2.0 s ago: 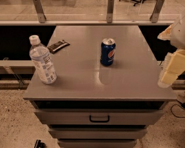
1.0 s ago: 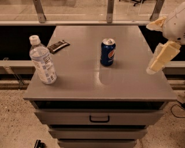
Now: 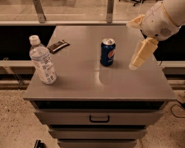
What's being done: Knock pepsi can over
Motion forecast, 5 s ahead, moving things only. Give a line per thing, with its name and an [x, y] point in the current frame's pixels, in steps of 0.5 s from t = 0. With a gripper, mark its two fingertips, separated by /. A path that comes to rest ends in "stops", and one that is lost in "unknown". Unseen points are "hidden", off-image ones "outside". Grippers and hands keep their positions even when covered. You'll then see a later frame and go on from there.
white gripper with yellow fingers: [132, 67]/[127, 25] [129, 64]/[126, 26] [125, 63]/[124, 30] [121, 62]/[123, 30] [116, 61]/[119, 31] [112, 61]/[115, 33] [109, 63]/[112, 34] [108, 64]/[111, 35] [106, 65]/[110, 37] [105, 66]/[109, 38] [103, 67]/[109, 39]

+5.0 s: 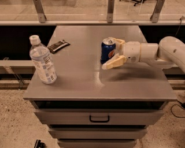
blue pepsi can: [108, 52] [108, 52] [107, 53] [106, 54] [107, 53] [110, 51] [114, 48] [119, 45] [121, 44] [122, 44] [122, 44]
white gripper with yellow fingers: [103, 67]/[109, 39] [104, 67]/[109, 40] [102, 64]/[107, 44] [100, 60]/[104, 48] [101, 59]/[105, 47] [104, 57]/[107, 45] [109, 55]/[111, 42] [115, 53]/[115, 40] [117, 53]/[116, 40] [120, 53]/[118, 40] [121, 53]/[118, 40]

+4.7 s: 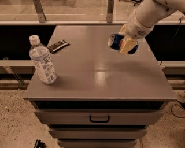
blue pepsi can: [123, 44] [122, 44] [121, 45] [120, 47] [121, 48] [120, 49] [120, 51] [120, 52] [120, 53] stops
white gripper with yellow fingers: [121, 53]/[119, 40] [121, 54]/[118, 40] [121, 54]/[117, 41] [121, 55]/[117, 42] [121, 56]/[117, 43] [121, 58]/[117, 45] [120, 59]/[117, 46] [120, 60]/[117, 47] [120, 62]/[116, 49] [119, 63]/[116, 49] [118, 63]/[115, 49]

